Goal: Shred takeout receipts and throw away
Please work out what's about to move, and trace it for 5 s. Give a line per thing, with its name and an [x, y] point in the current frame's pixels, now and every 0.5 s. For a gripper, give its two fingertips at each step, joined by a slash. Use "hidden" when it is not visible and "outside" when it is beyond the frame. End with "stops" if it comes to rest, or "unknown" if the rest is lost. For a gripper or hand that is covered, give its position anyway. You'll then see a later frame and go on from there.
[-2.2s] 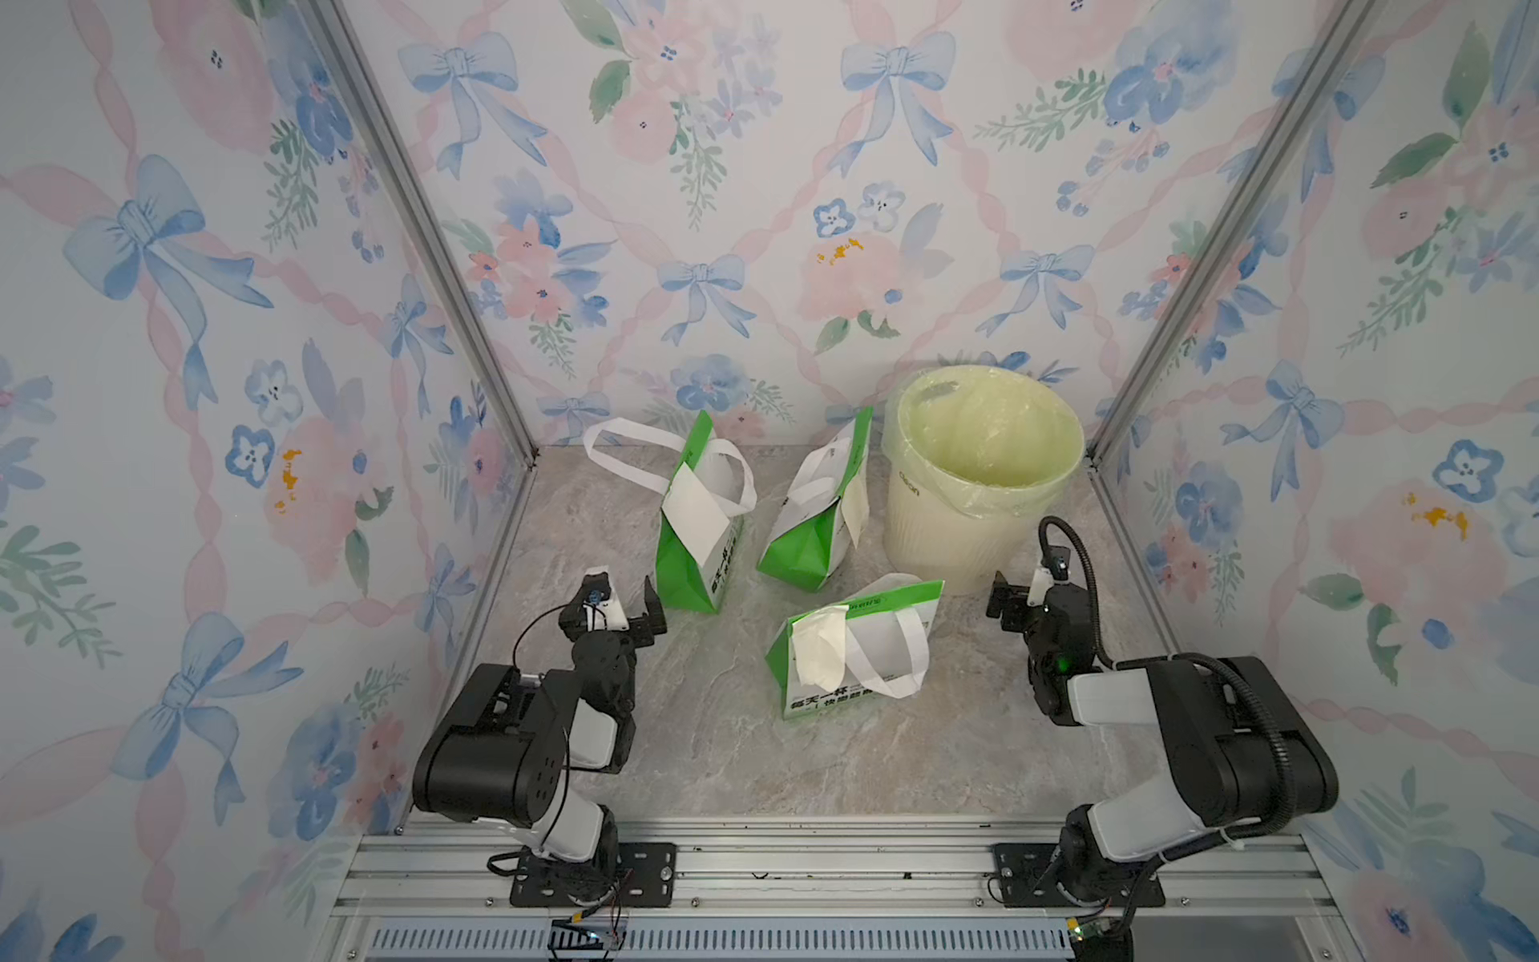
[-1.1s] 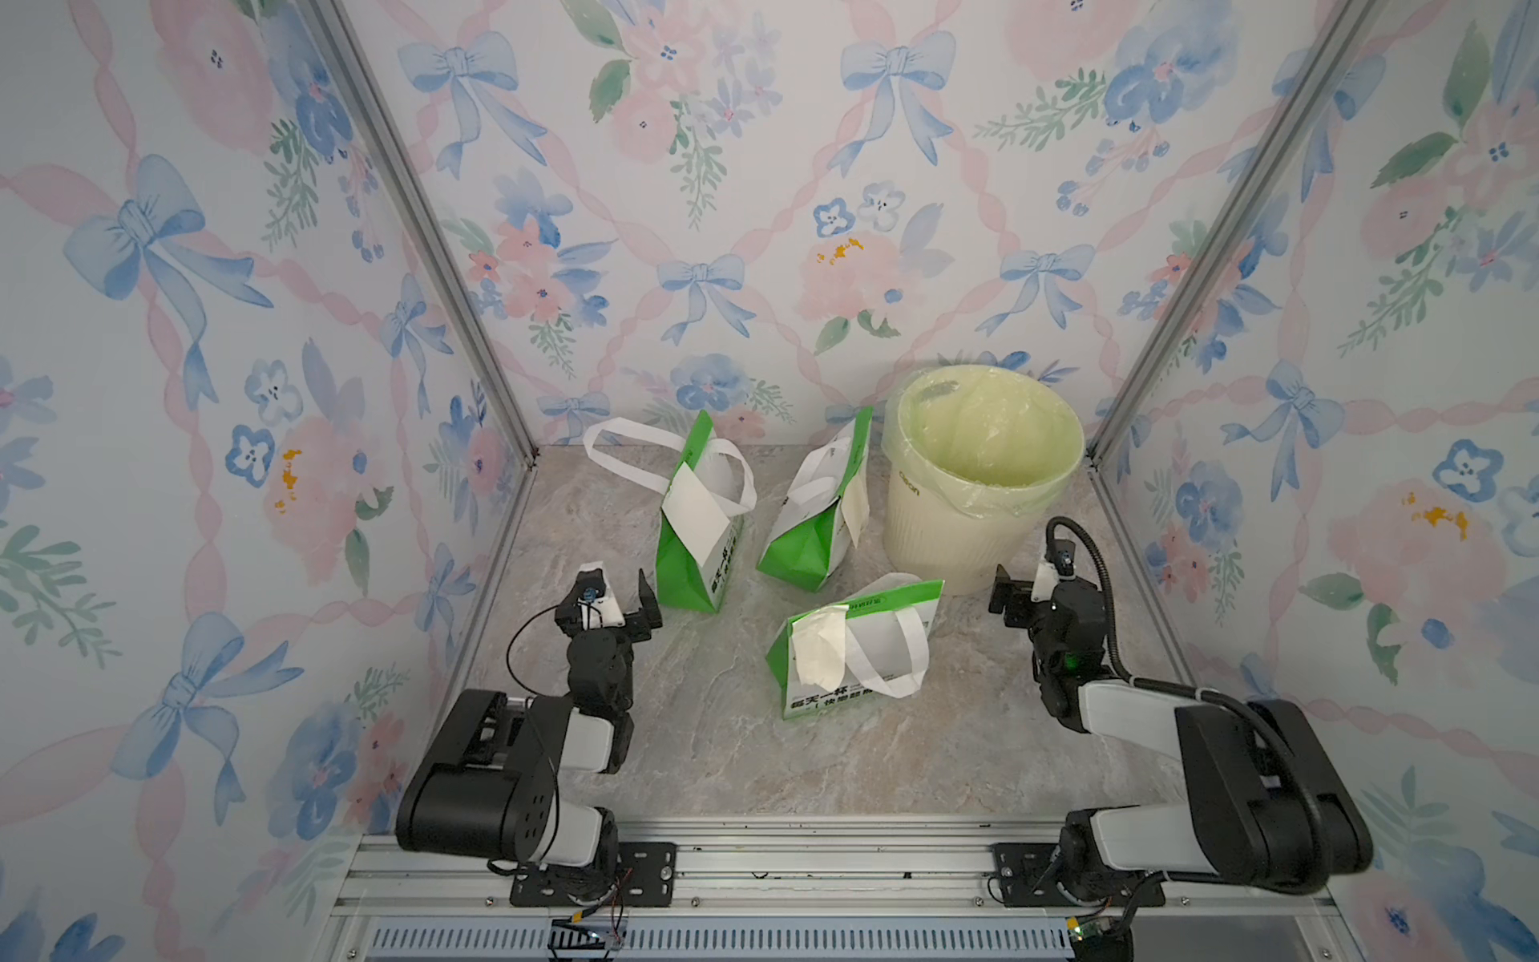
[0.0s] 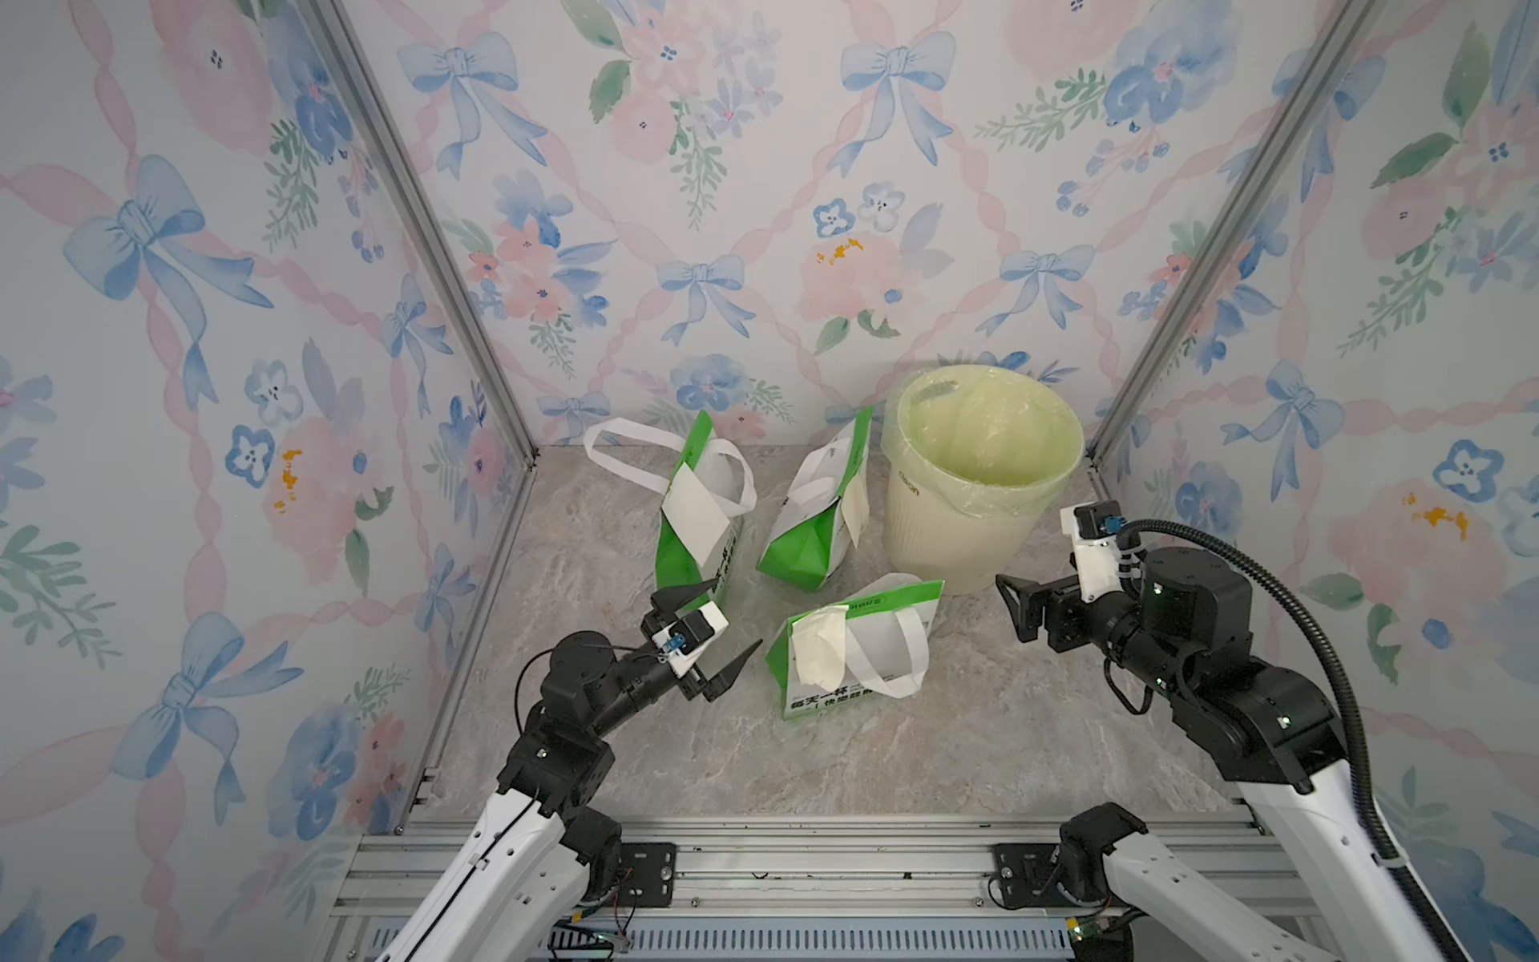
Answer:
crumpled paper receipt: [820, 647] [820, 647] [821, 647] [826, 647] [832, 645] [830, 640] [825, 634] [825, 631] [825, 628] [829, 623] [835, 618]
robot's left gripper: [720, 584]/[759, 641] [765, 630]/[787, 694] [778, 619]/[797, 673] [801, 629]/[811, 660] [815, 637]/[817, 644] [807, 645]/[807, 646] [805, 643]/[805, 643] [805, 643]/[805, 644] [794, 625]/[794, 626] stops
robot's right gripper: [997, 579]/[1066, 558] [977, 595]/[1041, 563] [965, 605]/[1026, 568] [923, 628]/[974, 596] [865, 663]/[903, 657] [811, 687]/[839, 690] [805, 663]/[818, 665] [816, 653]/[817, 653] [822, 647]/[822, 647] [820, 633]/[820, 633] [829, 624]/[829, 624]

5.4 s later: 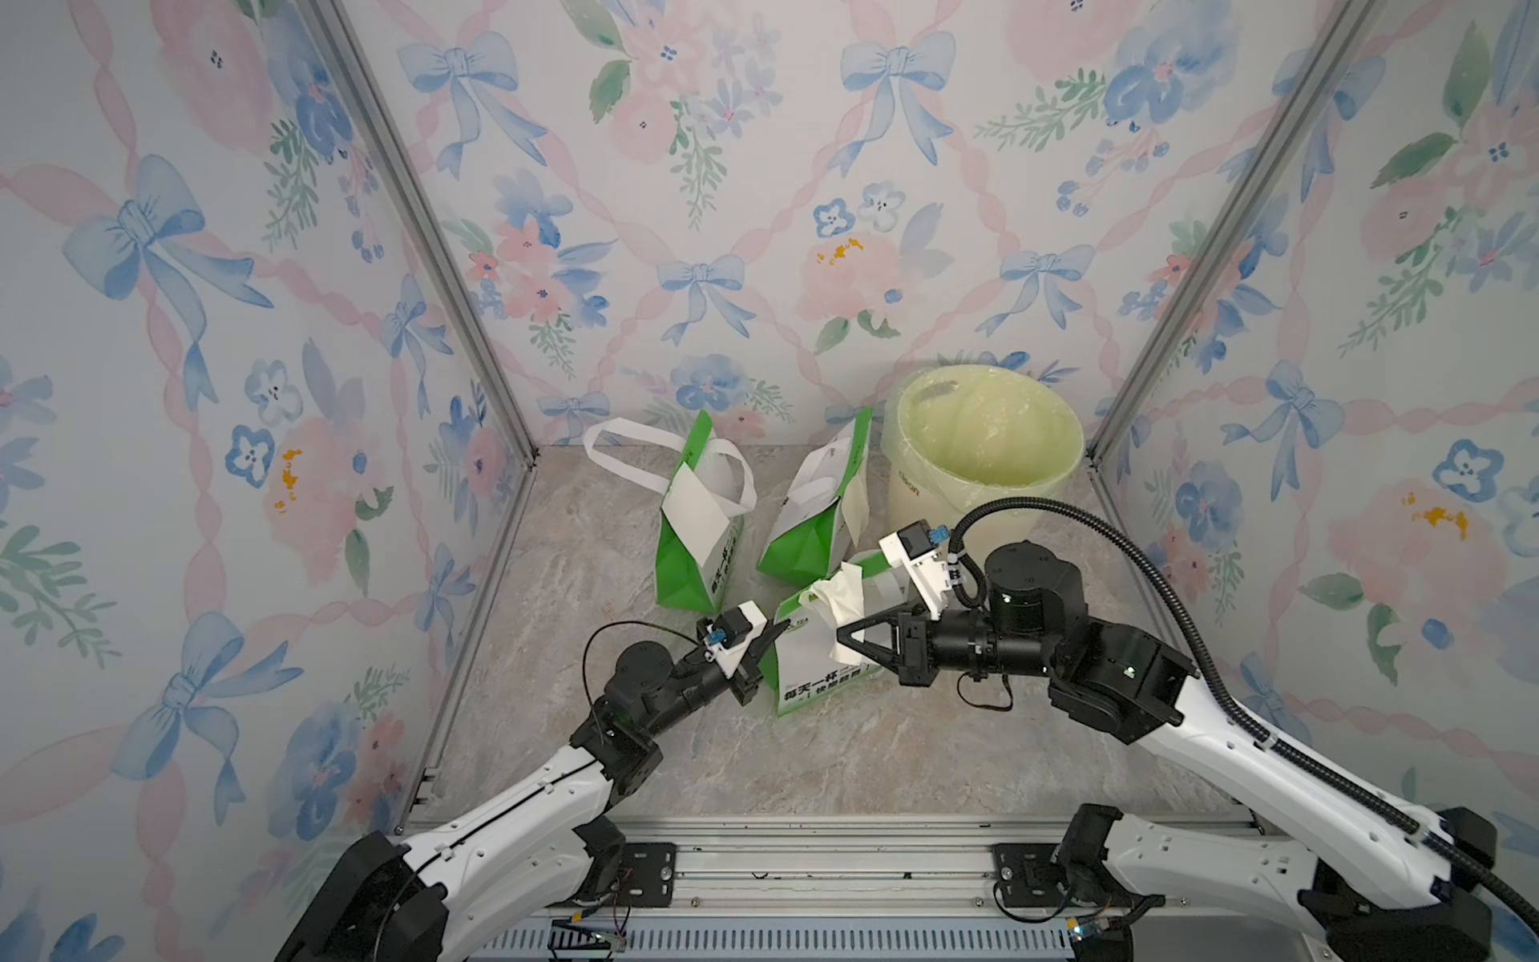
crumpled paper receipt: [839, 613] [825, 630] [811, 646] [806, 652] [810, 650] [825, 646] [859, 634] [863, 630] [874, 622] [876, 616] [882, 610]
robot's left gripper: [787, 621]/[788, 622] [787, 621]/[788, 622] [791, 625]/[792, 625] [791, 625]/[792, 625] [794, 627]/[794, 628] [790, 624]/[790, 625] [785, 624]/[786, 625] [754, 624]/[789, 664] [822, 570]/[849, 621] [877, 614]/[882, 628] [872, 609]/[872, 610]
robot's right gripper: [836, 630]/[836, 630] [856, 620]/[900, 602] [813, 620]/[854, 618] [788, 613]/[826, 615] [799, 604]/[812, 606] [830, 600]/[830, 600] [866, 589]/[866, 589] [872, 597]/[872, 597] [883, 579]/[883, 579] [879, 567]/[880, 567] [886, 580]/[931, 558]

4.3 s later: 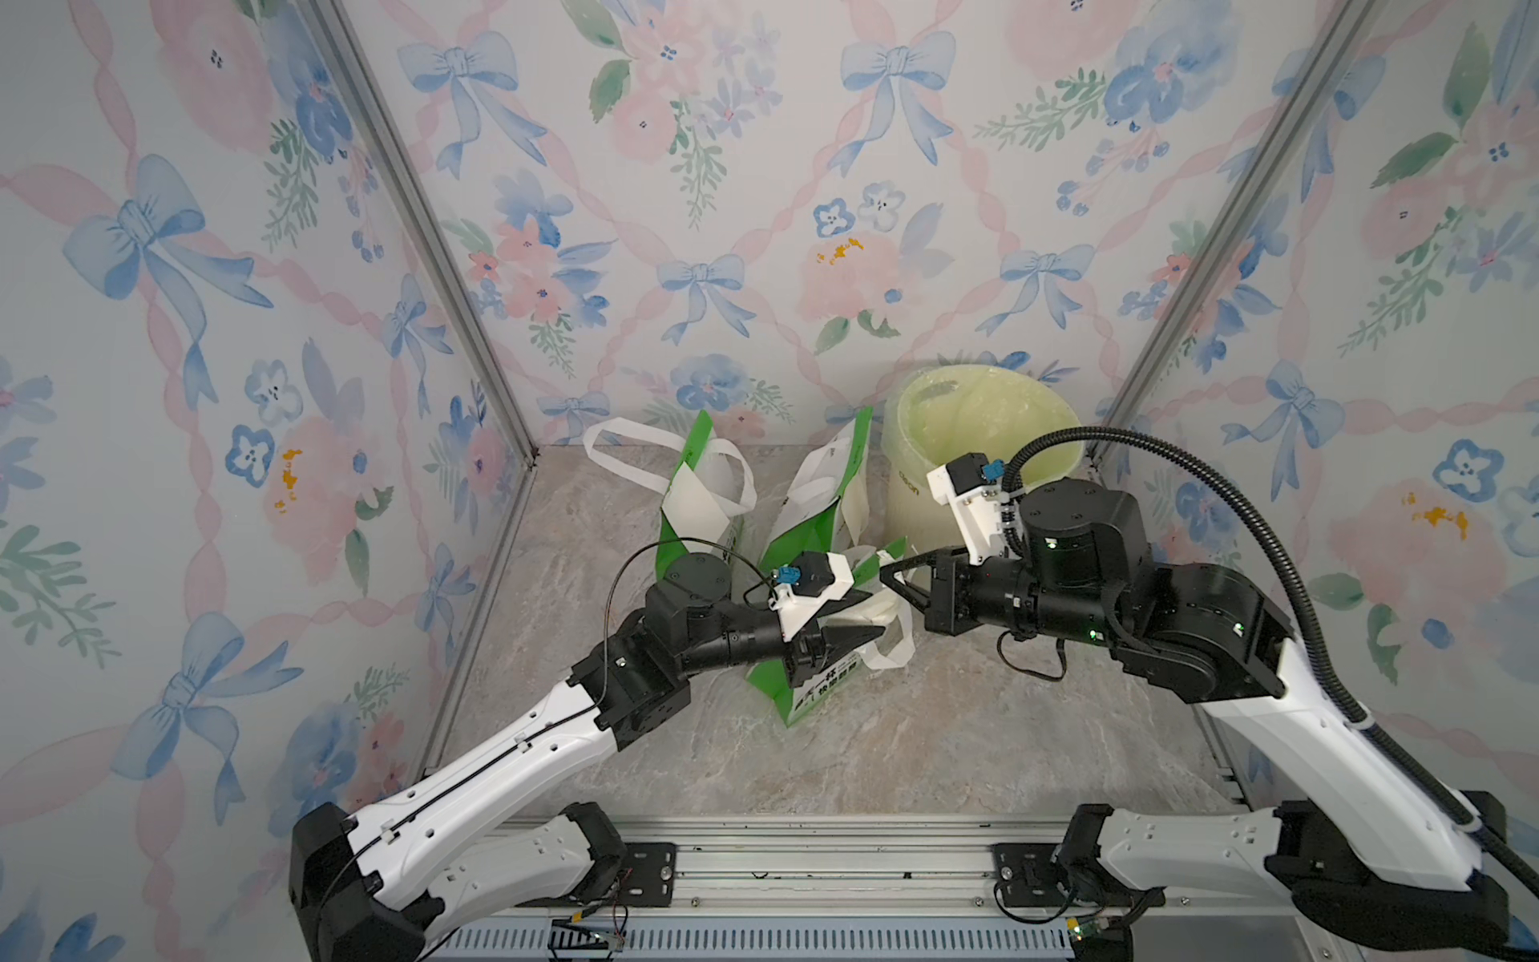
crumpled paper receipt: [873, 616] [880, 615] [886, 606] [900, 642] [898, 655] [895, 649] [938, 604] [1010, 505] [941, 546] [911, 548] [911, 542]
robot's left gripper: [871, 600]/[881, 630] [876, 615]/[876, 616] [877, 616]/[878, 617] [893, 660]/[893, 661] [891, 661]/[891, 662] [888, 654]/[888, 655] [887, 619]/[887, 620] [892, 590]/[893, 591] [906, 554]/[907, 555] [900, 530]/[901, 530] [898, 523]/[898, 524]
robot's right gripper: [878, 571]/[879, 571] [876, 570]/[883, 568] [942, 647]/[975, 580] [907, 671]/[919, 604] [888, 661]/[894, 632] [885, 638]/[885, 638] [945, 580]/[945, 580] [1020, 487]/[1020, 487] [1004, 406]/[1006, 407] [990, 410]/[1035, 416] [938, 532]/[969, 510]

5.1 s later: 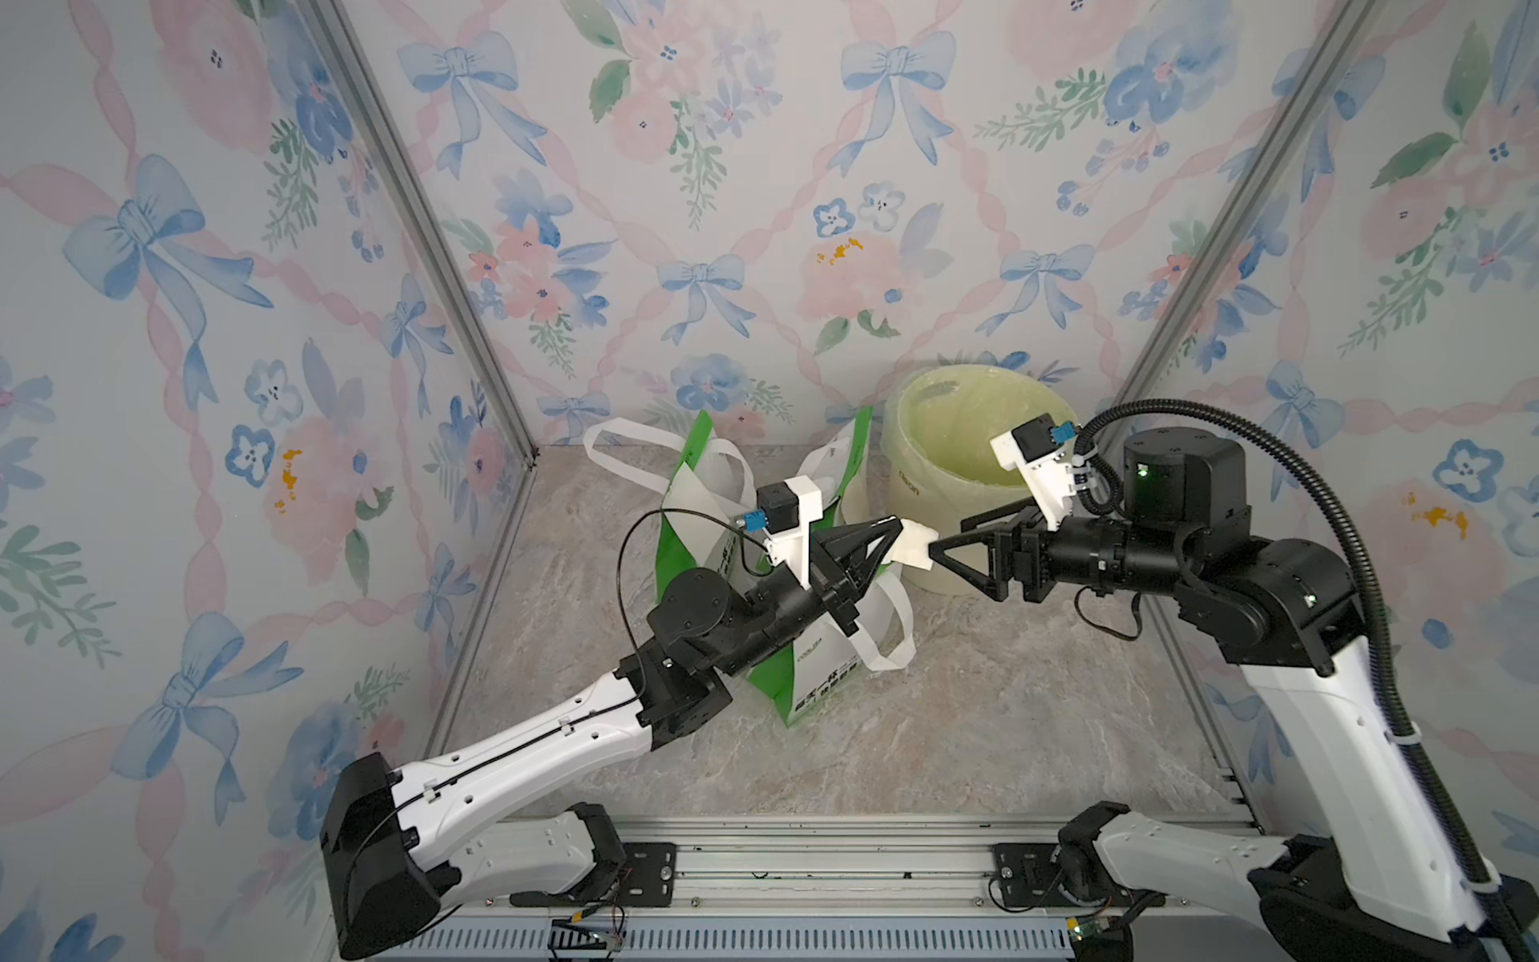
crumpled paper receipt: [911, 544] [921, 563] [916, 558] [919, 596] [891, 548] [875, 519] [881, 518] [889, 526] stops
robot's left gripper: [899, 524]/[900, 525] [912, 540]/[913, 540] [913, 546]/[914, 547] [924, 603]/[925, 604] [879, 530]/[880, 531] [871, 519]/[871, 520] [877, 514]/[878, 514] [892, 514]/[893, 514] stops
robot's right gripper: [928, 550]/[957, 527] [912, 552]/[926, 539] [910, 546]/[910, 546] [903, 566]/[903, 566] [978, 478]/[979, 478] [963, 437]/[985, 439] [956, 442]/[985, 440] [891, 544]/[912, 531] [883, 540]/[887, 538] [896, 547]/[910, 540] [901, 549]/[906, 542]

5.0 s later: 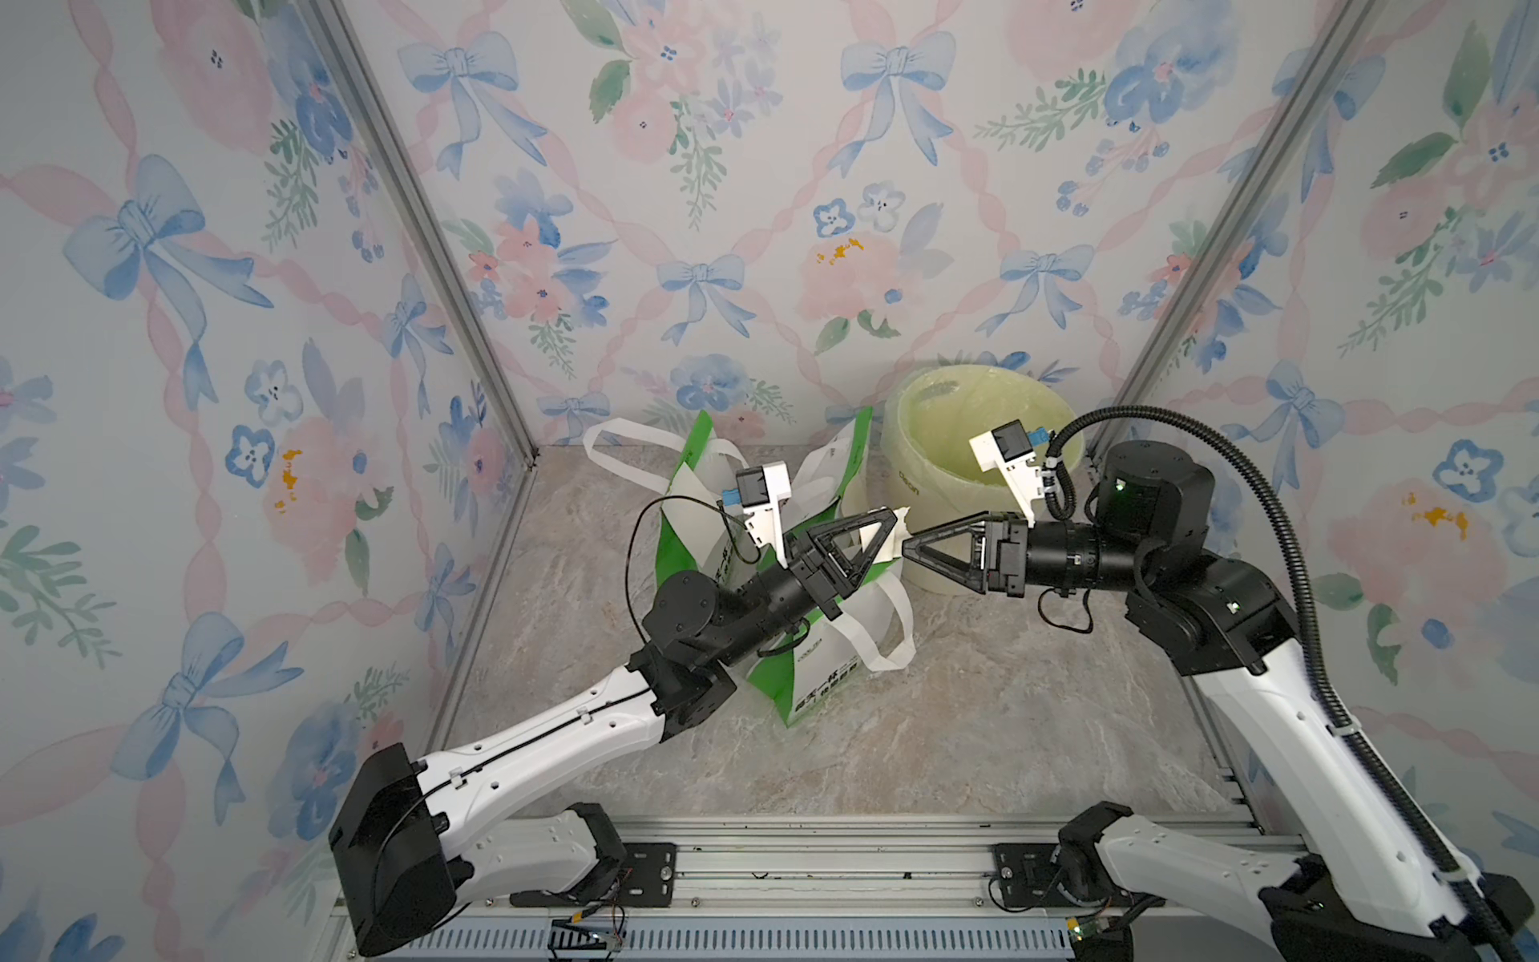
crumpled paper receipt: [892, 534] [895, 536] [996, 433] hidden hidden hidden hidden hidden hidden hidden hidden
robot's left gripper: [893, 516]/[893, 516] [891, 514]/[894, 517] [792, 472]/[810, 474] [790, 477]/[818, 479] [770, 466]/[800, 467] [617, 448]/[654, 439] [621, 468]/[653, 462] [668, 431]/[700, 429] [683, 439]/[709, 439] [687, 450]/[698, 450] [679, 443]/[680, 443]
robot's right gripper: [902, 549]/[906, 542] [896, 542]/[896, 542] [1001, 441]/[1001, 441] [1012, 447]/[1027, 449] [973, 442]/[999, 440] [896, 514]/[920, 504] [883, 530]/[907, 521] [876, 538]/[900, 529] [883, 542]/[908, 533] [886, 546]/[910, 536] [828, 532]/[851, 519]

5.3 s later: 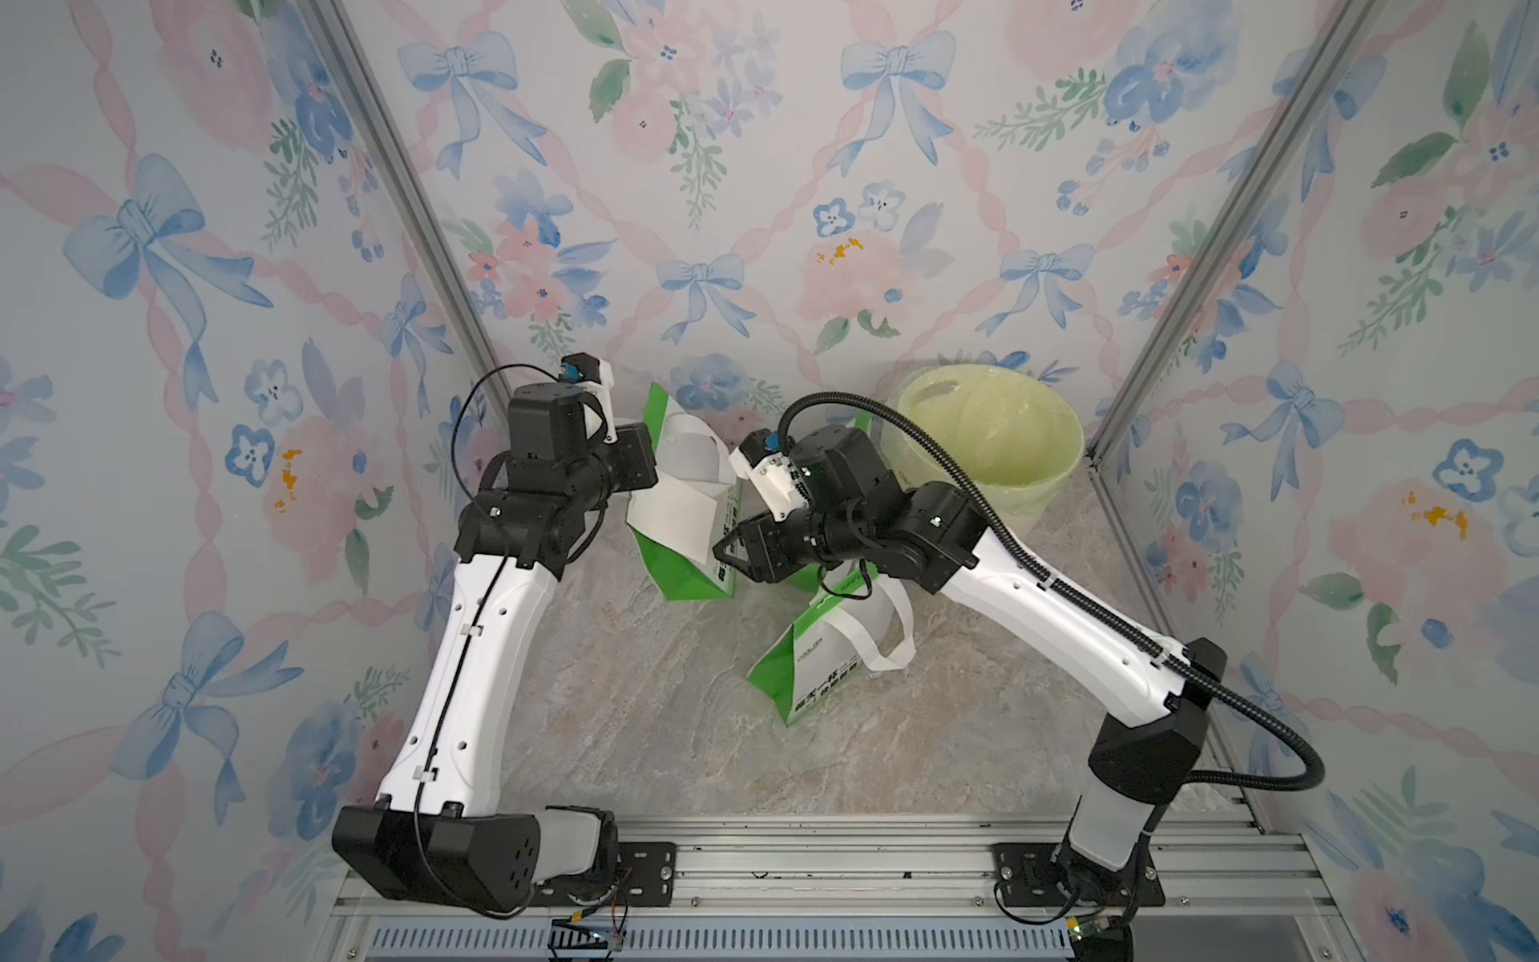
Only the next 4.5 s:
green and white takeout bag: [685, 500] [685, 502] [685, 504] [684, 524] [683, 555] [686, 580] [689, 579] [698, 574] [711, 569] [714, 568]
smooth white paper receipt: [673, 517] [670, 518] [667, 519] [665, 526] [665, 538] [670, 557] [682, 564] [721, 559] [765, 544] [779, 544]
robot's left gripper: [647, 440]/[647, 440] [620, 444]/[621, 444] [627, 454]/[628, 454] [629, 464]/[630, 464] [636, 504]/[637, 504] [636, 521]/[637, 521] [629, 521]/[630, 521] [647, 514]/[648, 514] [673, 504]/[688, 504] [671, 501]/[693, 500]
robot's right gripper: [714, 546]/[736, 536] [684, 544]/[713, 544] [670, 518]/[690, 525] [685, 518]/[687, 519] [661, 541]/[661, 541] [667, 560]/[667, 560] [700, 572]/[700, 572] [724, 567]/[725, 567] [775, 548]/[775, 548] [789, 544]/[789, 544]

